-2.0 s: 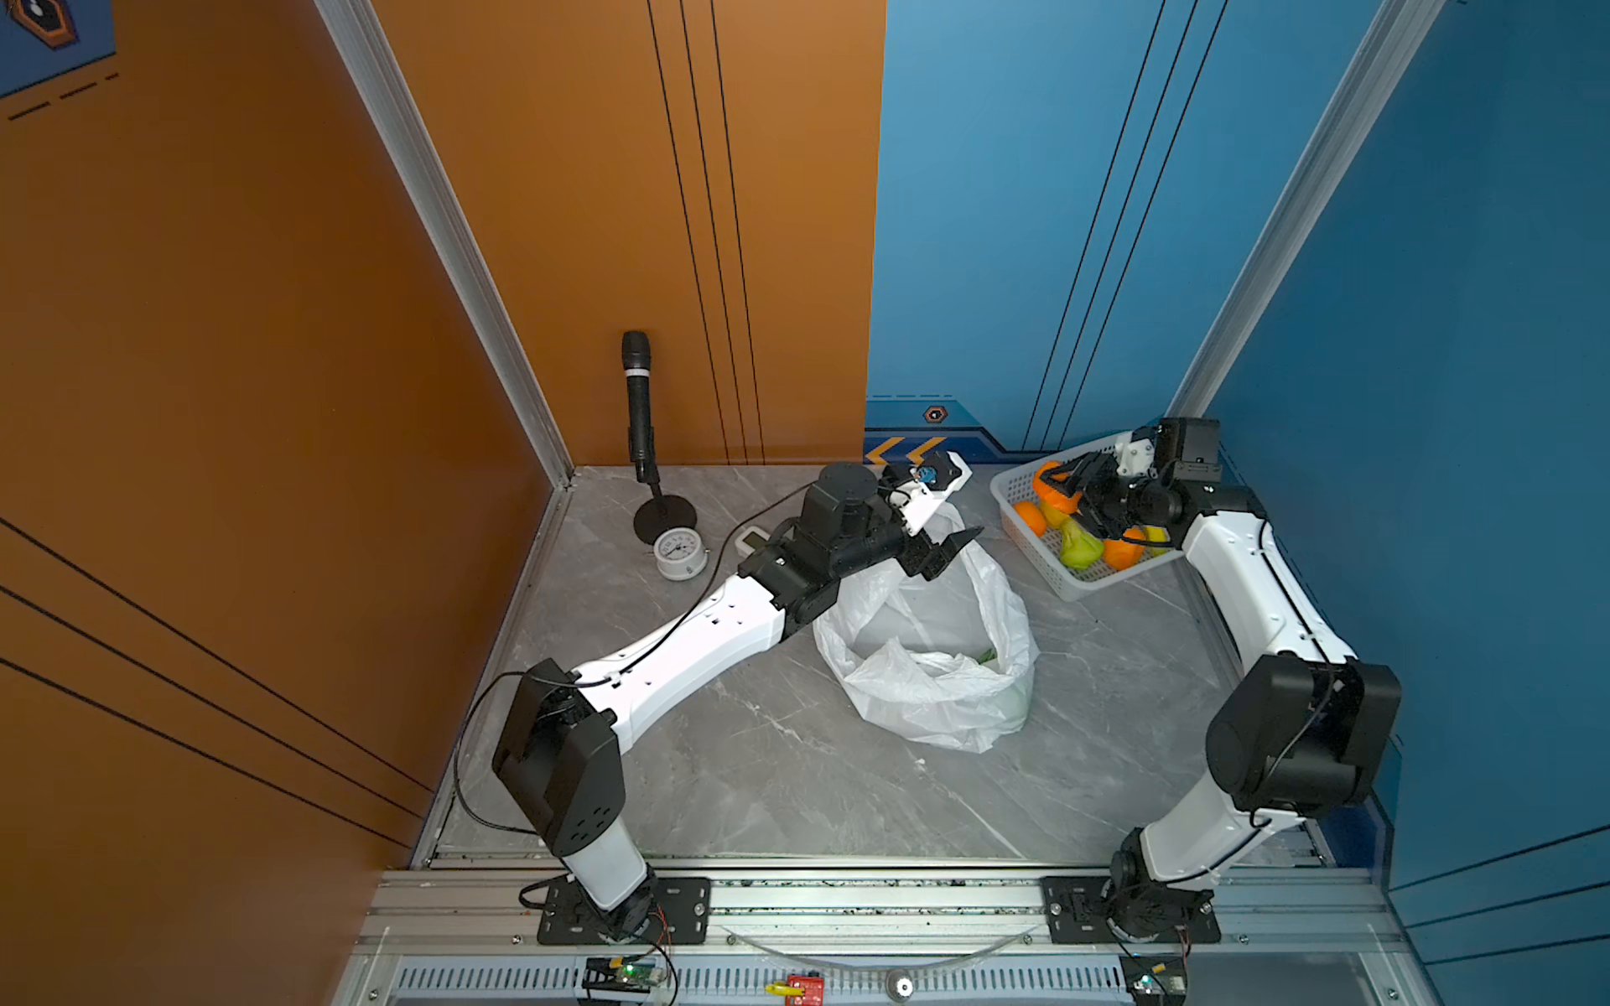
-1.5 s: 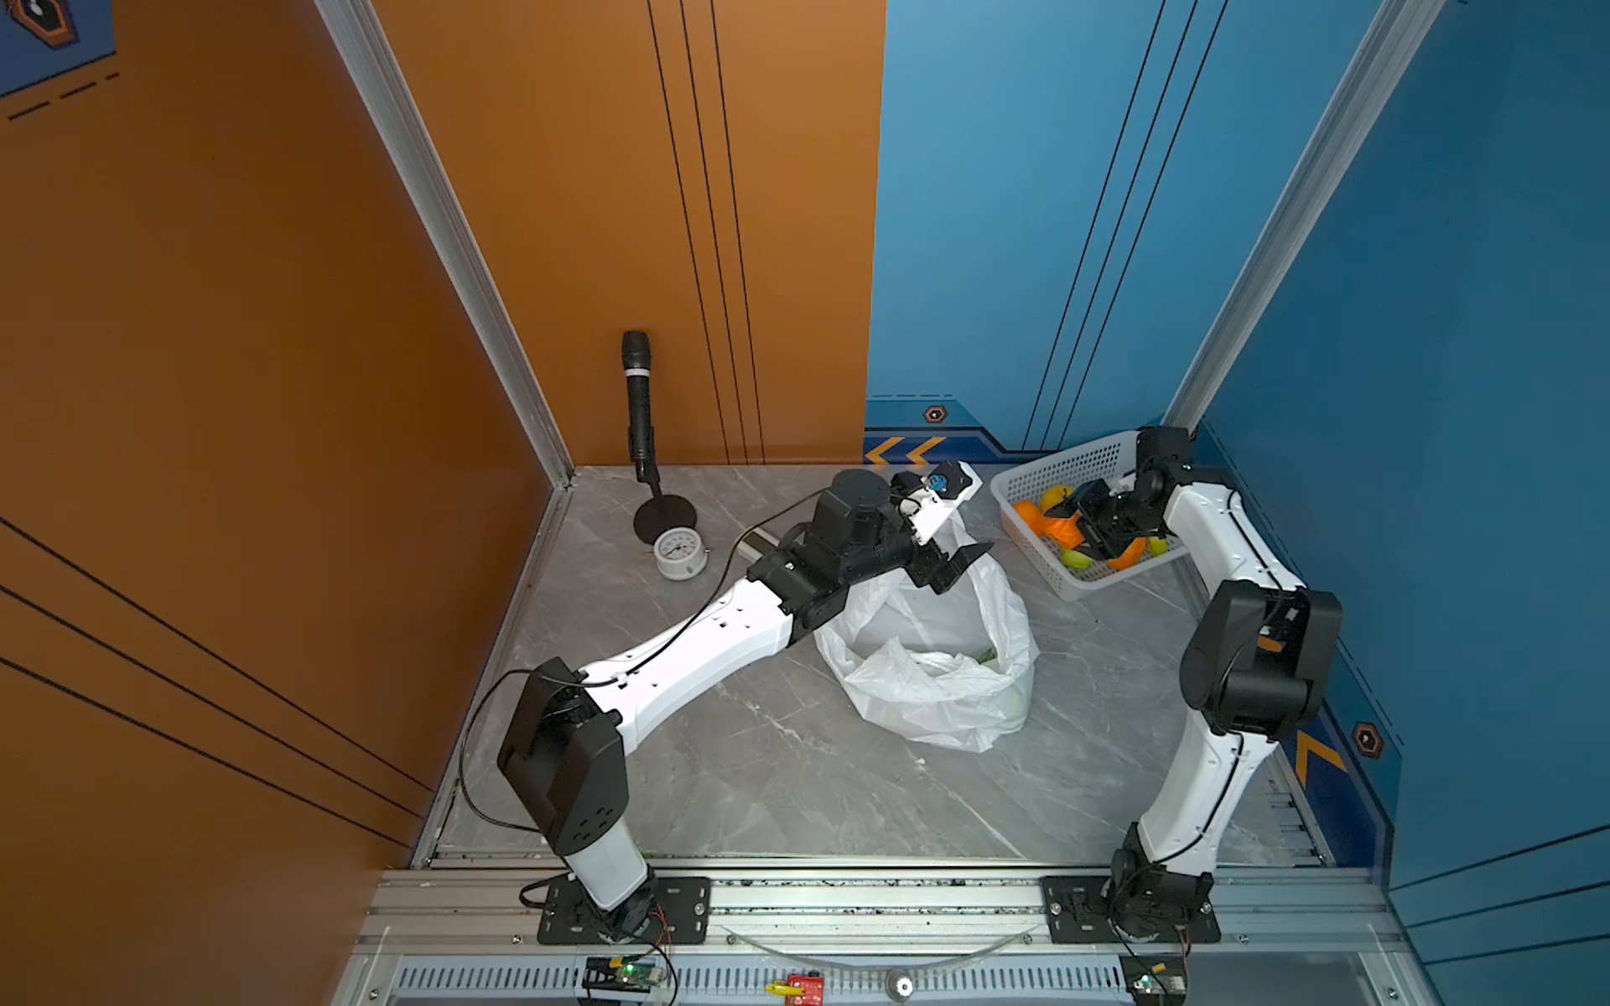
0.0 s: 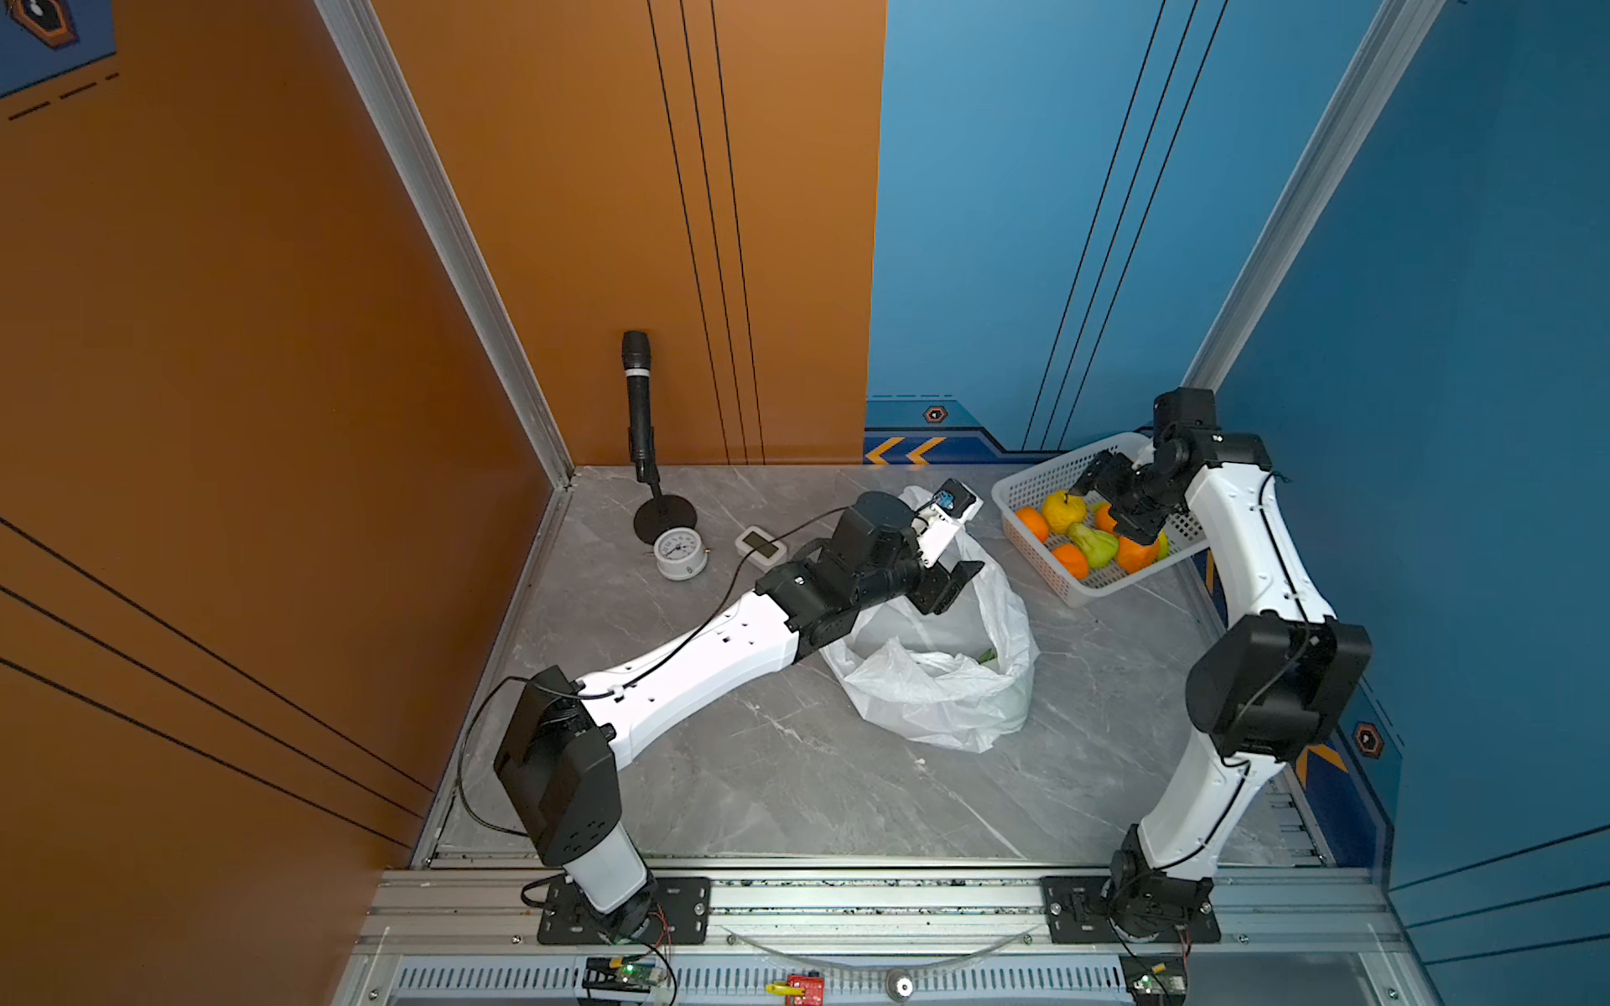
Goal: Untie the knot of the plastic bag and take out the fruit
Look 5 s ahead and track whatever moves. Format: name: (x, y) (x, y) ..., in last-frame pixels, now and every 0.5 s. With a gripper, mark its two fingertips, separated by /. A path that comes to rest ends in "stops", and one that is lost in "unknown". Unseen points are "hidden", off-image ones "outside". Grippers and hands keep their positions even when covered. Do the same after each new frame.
robot's left gripper: (946, 532)/(981, 568) (913, 612)/(941, 634) (913, 680)/(935, 697) (896, 739)/(913, 750) (885, 689)/(908, 702) (884, 659)/(920, 685) (874, 622)/(914, 653) (933, 569)/(958, 592) (942, 600)/(959, 630) (943, 630)/(963, 668) (933, 629)/(956, 670)
robot's right gripper: (1071, 491)/(1113, 526) (1007, 585)/(1063, 615) (972, 679)/(1031, 698) (978, 747)/(1040, 753) (972, 669)/(1036, 681) (964, 649)/(1027, 664) (972, 683)/(1035, 693) (981, 701)/(1045, 710) (989, 728)/(1054, 736) stops

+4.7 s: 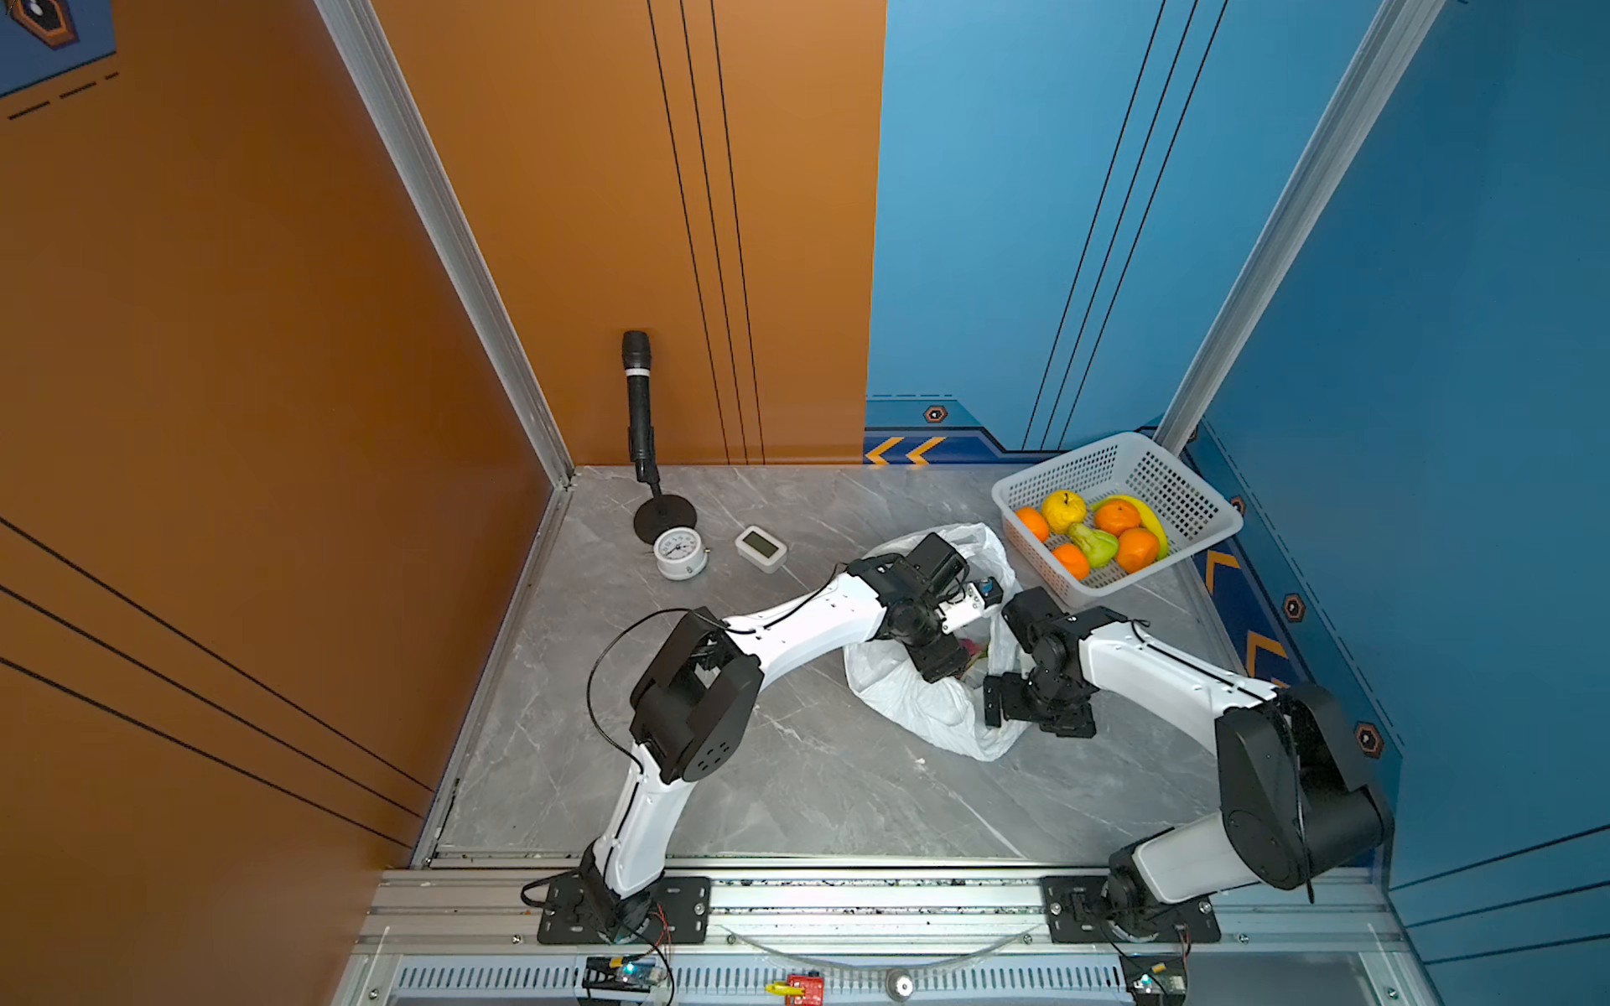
white plastic bag: (936, 644) (938, 639) (942, 636) (946, 634) (952, 626) (956, 626) (968, 619) (972, 616) stops
pink dragon fruit: (958, 656) (958, 651) (957, 647) (951, 642) (970, 619) (978, 593) (974, 561) (967, 543) (964, 543) (961, 543) (975, 521)
robot's left gripper: (937, 632)/(960, 671) (937, 627)/(962, 668) (928, 635)/(960, 678) (931, 634)/(960, 669) (941, 618)/(971, 654) (956, 587)/(987, 622) (957, 558)/(990, 589) (948, 553)/(981, 582) (936, 582)/(962, 620) (946, 544)/(976, 581) (961, 484)/(995, 520)
robot's right gripper: (990, 725)/(1055, 733) (990, 721)/(1055, 730) (990, 719)/(1055, 729) (988, 693)/(1053, 706) (1010, 647)/(1071, 674) (1007, 653)/(1065, 683) (1011, 686)/(1072, 712) (1011, 681)/(1071, 707) (1012, 602)/(1068, 636) (1049, 525)/(1086, 570) (1004, 497)/(1031, 528)

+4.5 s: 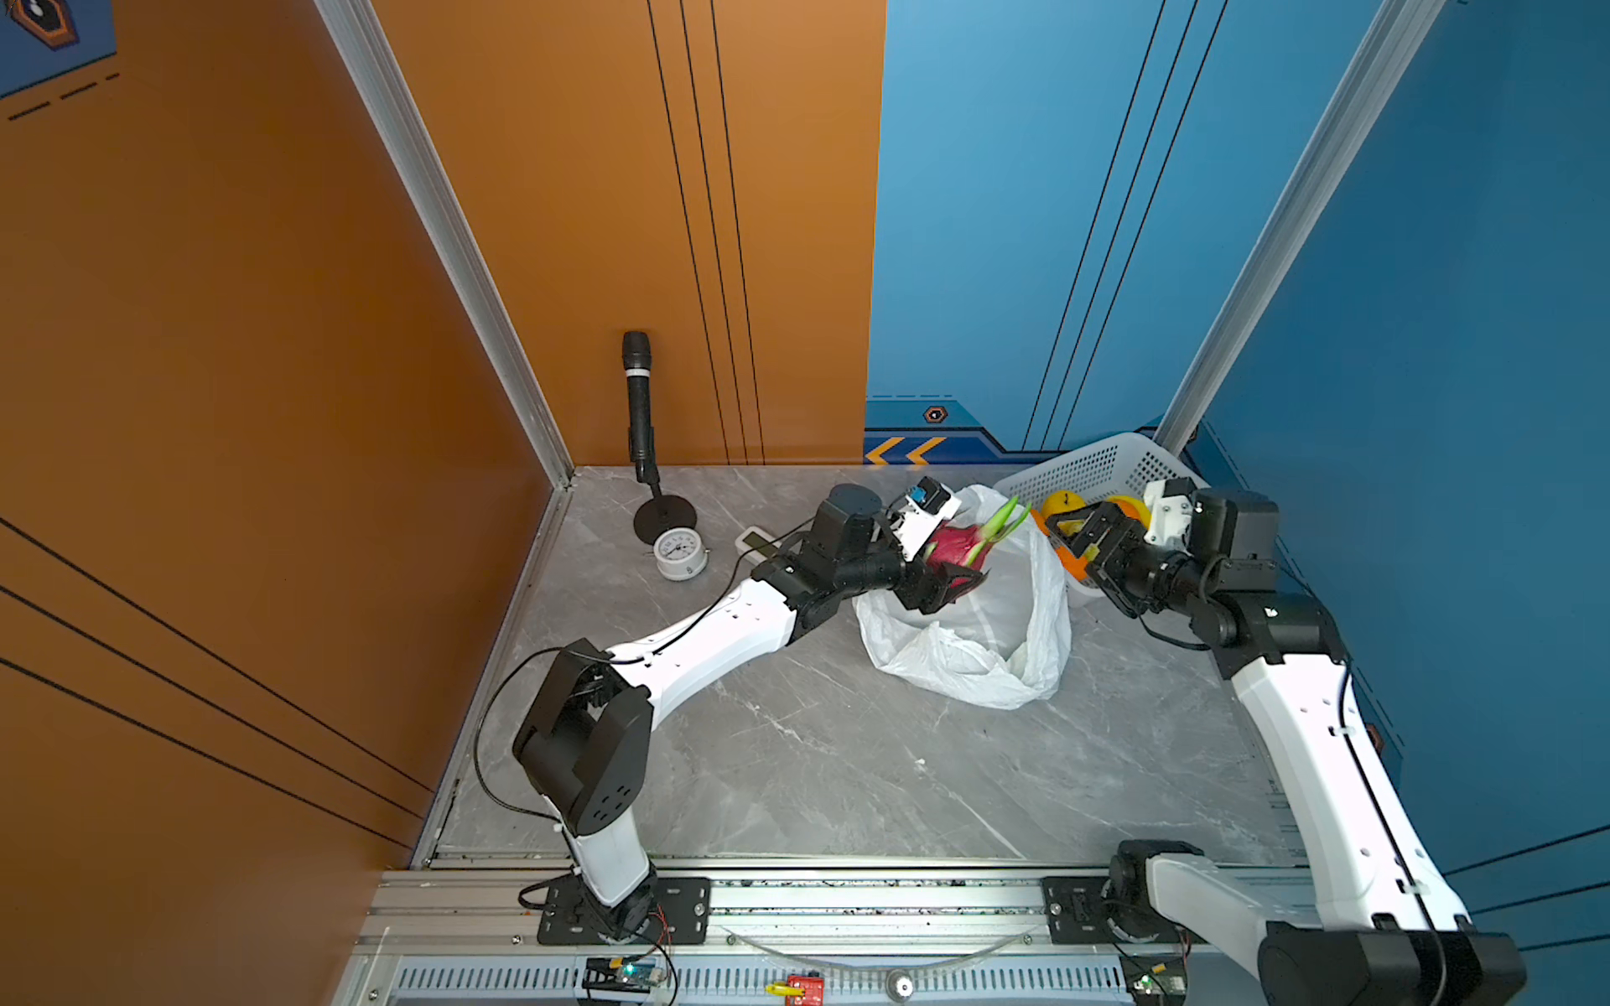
pink dragon fruit: (961, 543) (976, 519) (989, 502) (994, 509) (1024, 492) (1099, 449) (1116, 452) (1105, 481) stops
robot's left gripper: (947, 539)/(977, 575) (961, 484)/(995, 520) (986, 487)/(1014, 535) (987, 493)/(1013, 543) (963, 469)/(1006, 530) (929, 456)/(974, 514) (928, 465)/(965, 521) (914, 467)/(952, 522) (906, 483)/(944, 537) (911, 510)/(951, 569) (938, 542)/(977, 594)
robot's right gripper: (1050, 521)/(1085, 565) (1000, 497)/(1027, 527) (964, 496)/(995, 520) (964, 508)/(986, 522) (1011, 466)/(1030, 490) (1111, 421)/(1125, 454) (1122, 426)/(1137, 458) (1109, 460)/(1123, 490) (1108, 448)/(1127, 492) (1138, 401)/(1165, 450) (1159, 396)/(1195, 451)

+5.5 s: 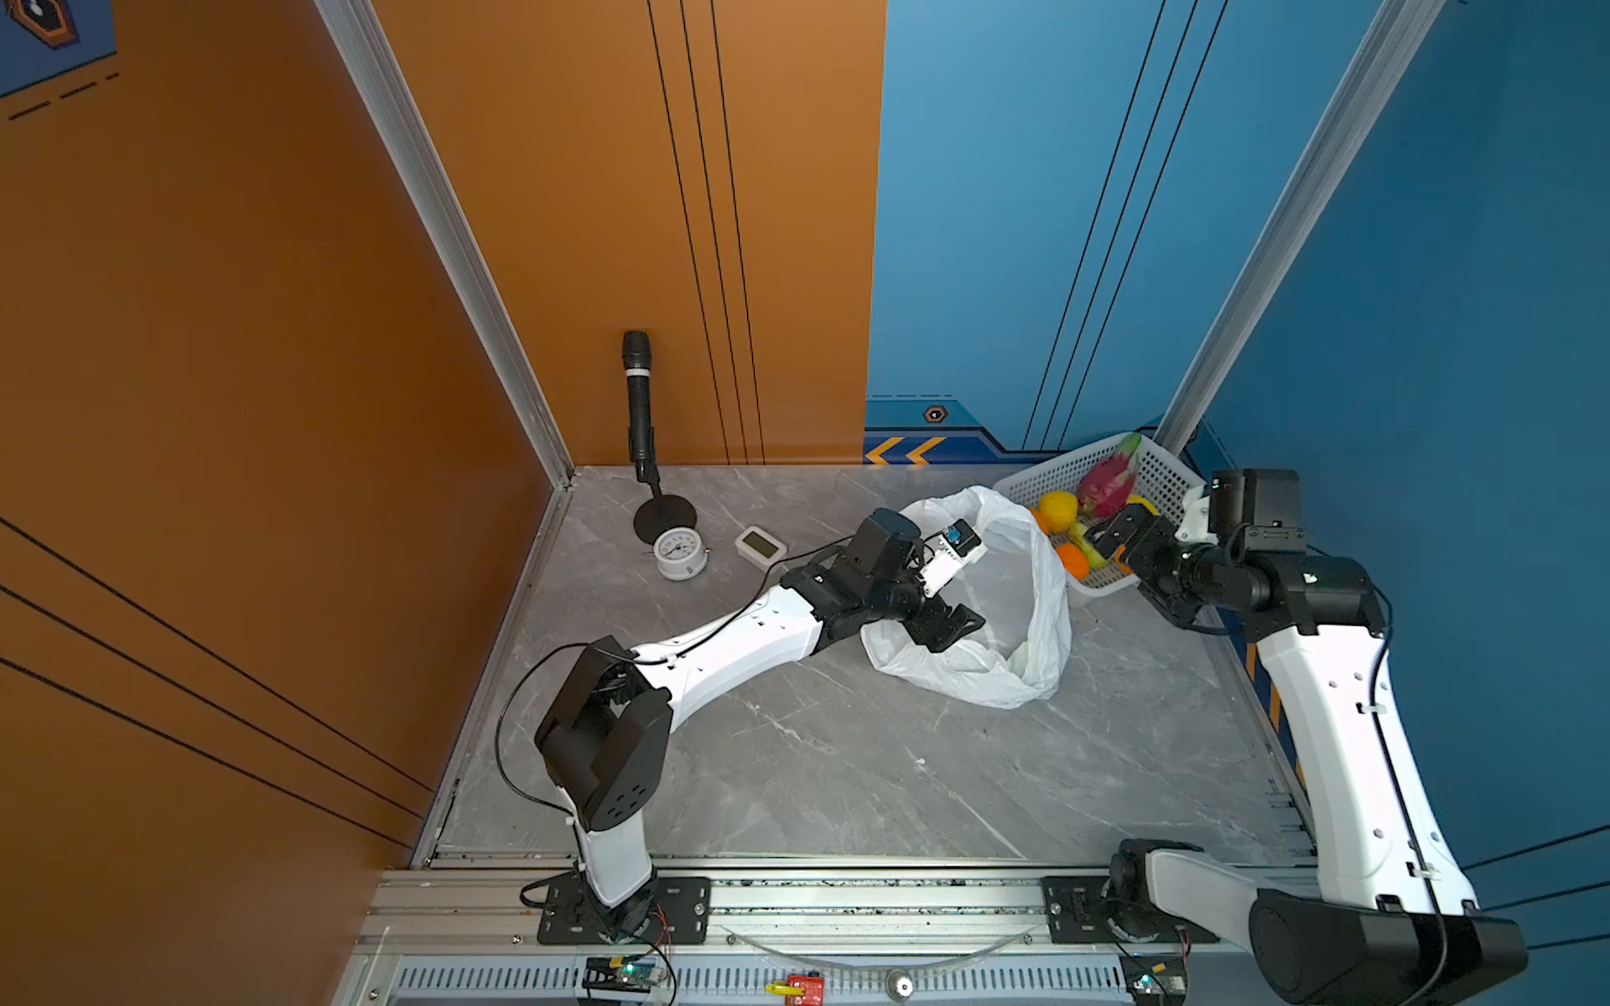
white plastic bag: (966, 599) (969, 599) (971, 602) (971, 618) (969, 618) (967, 613) (965, 611) (959, 614) (938, 631) stops
robot's left gripper: (951, 584)/(982, 625) (939, 620)/(968, 662) (978, 601)/(1009, 644) (1009, 611)/(1040, 649) (1011, 623)/(1038, 653) (1017, 628)/(1043, 658) (1017, 628)/(1045, 656) (1002, 640)/(1029, 668) (973, 641)/(1005, 673) (990, 618)/(1023, 648) (984, 638)/(1013, 670)
robot's right gripper: (1089, 534)/(1139, 583) (1029, 624)/(1088, 662) (1047, 663)/(1088, 684) (1047, 695)/(1068, 707) (1039, 696)/(1058, 708) (1037, 685)/(1054, 699) (1045, 680)/(1069, 698) (1036, 636)/(1078, 666) (1032, 656)/(1049, 667) (1034, 669)/(1049, 678) (1034, 669)/(1049, 678)

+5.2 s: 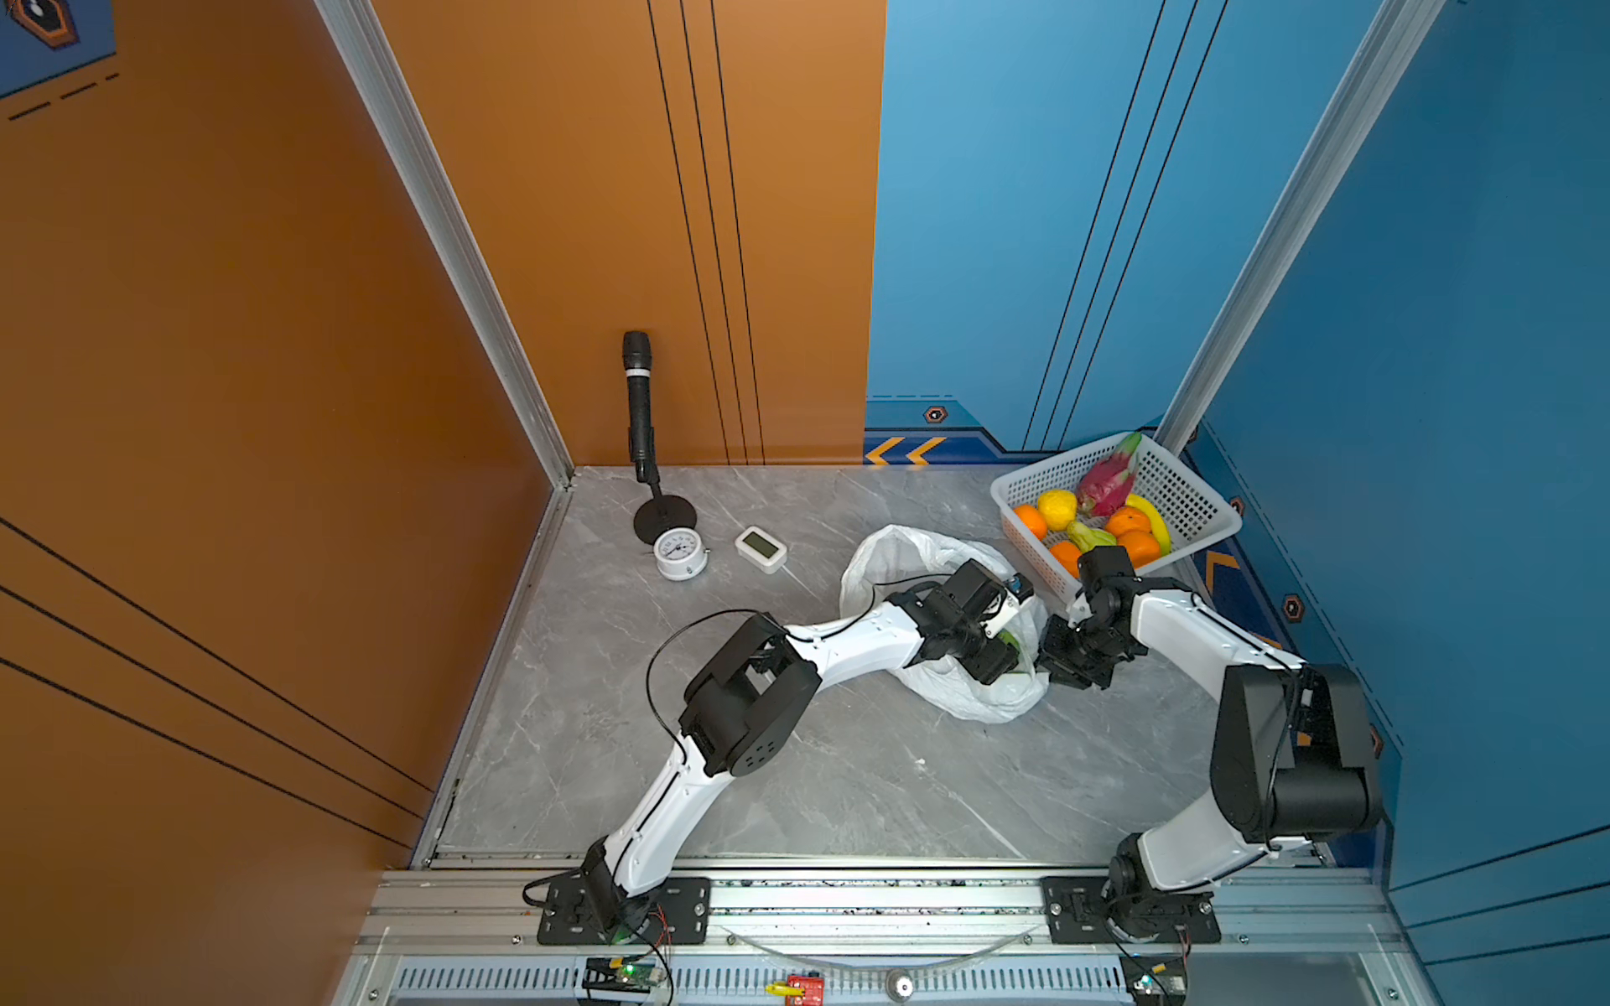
green apple: (1004, 649) (993, 651) (997, 628) (1010, 589) (1024, 551) (1024, 541) (1033, 523) (1064, 500) (1114, 519) (1111, 553) (1096, 565)
robot's left gripper: (988, 637)/(1015, 666) (977, 644)/(1004, 672) (979, 625)/(1006, 654) (999, 581)/(1026, 613) (1011, 534)/(1037, 568) (1020, 521)/(1045, 558) (1019, 512)/(1044, 550) (986, 481)/(1025, 528) (962, 480)/(1009, 533) (953, 494)/(998, 547) (939, 496)/(986, 550)
robot's right gripper: (1034, 669)/(1049, 678) (1033, 667)/(1049, 678) (1032, 662)/(1049, 674) (1039, 624)/(1061, 642) (1057, 540)/(1081, 579) (1027, 506)/(1046, 545) (1017, 506)/(1031, 534) (1061, 461)/(1077, 492) (1108, 493)/(1133, 522) (1096, 538)/(1130, 555) (1078, 546)/(1123, 559)

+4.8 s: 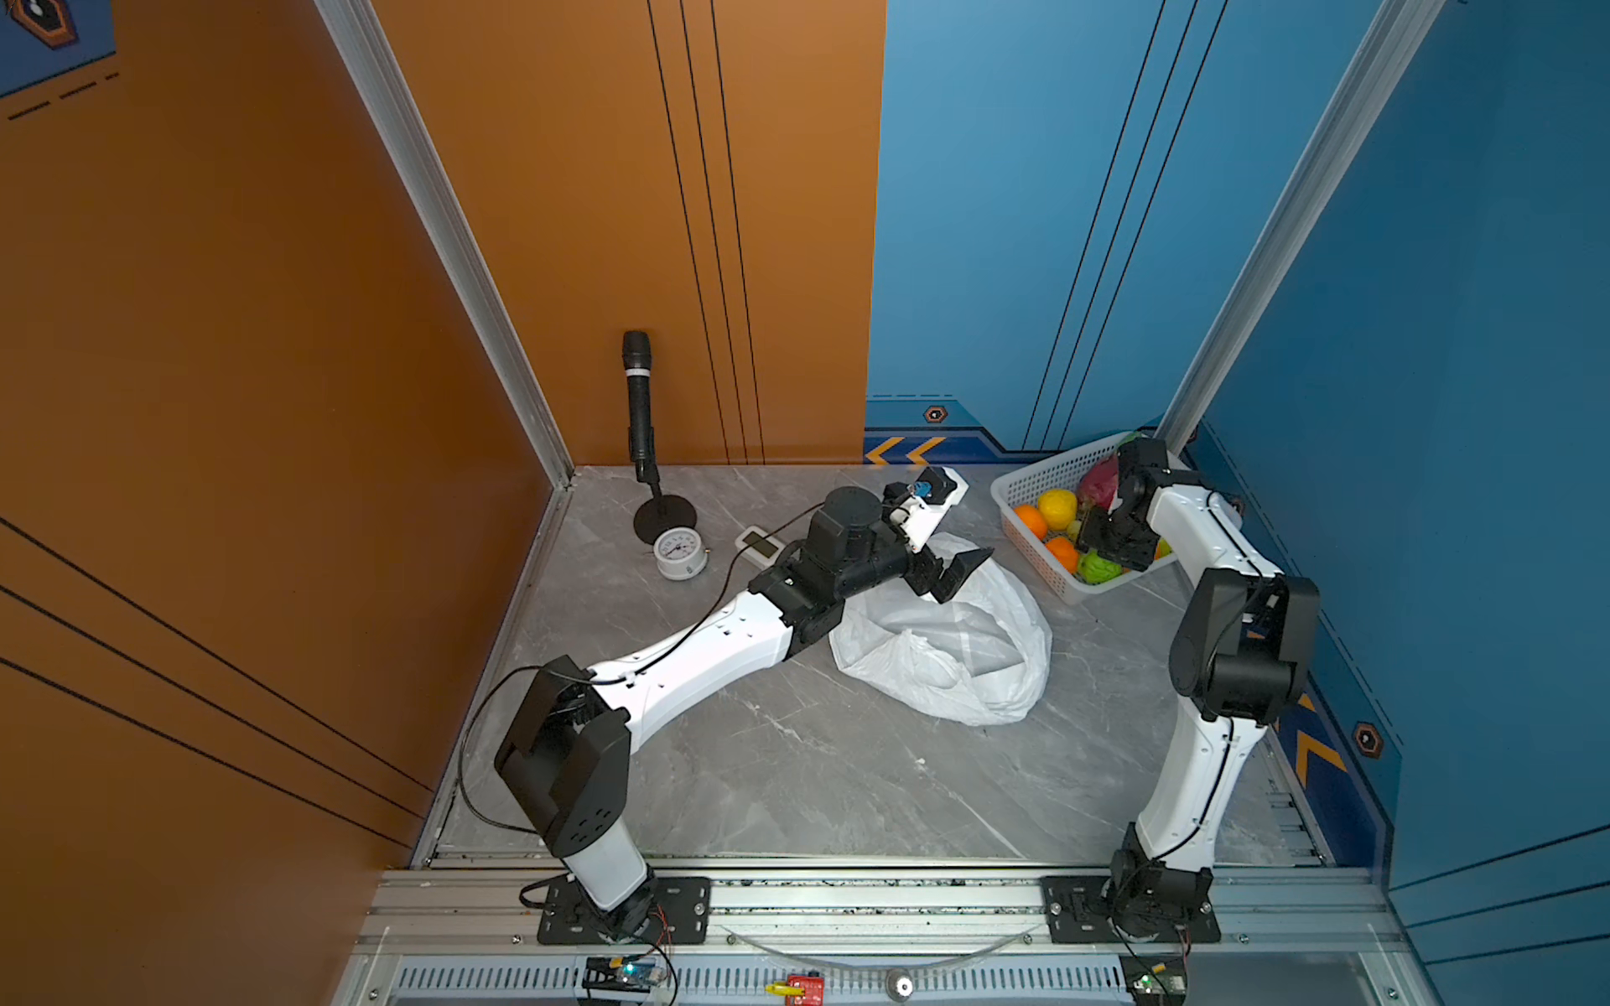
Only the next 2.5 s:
robot's left gripper: (944, 498)/(991, 551) (921, 489)/(973, 541) (778, 498)/(843, 529) (656, 587)/(722, 593) (610, 632)/(673, 626) (631, 608)/(690, 605)
robot's right gripper: (1083, 548)/(1119, 561) (1094, 519)/(1148, 535) (1117, 554)/(1184, 575) (1086, 661)/(1152, 680) (1046, 601)/(1106, 611) (1046, 605)/(1108, 614)

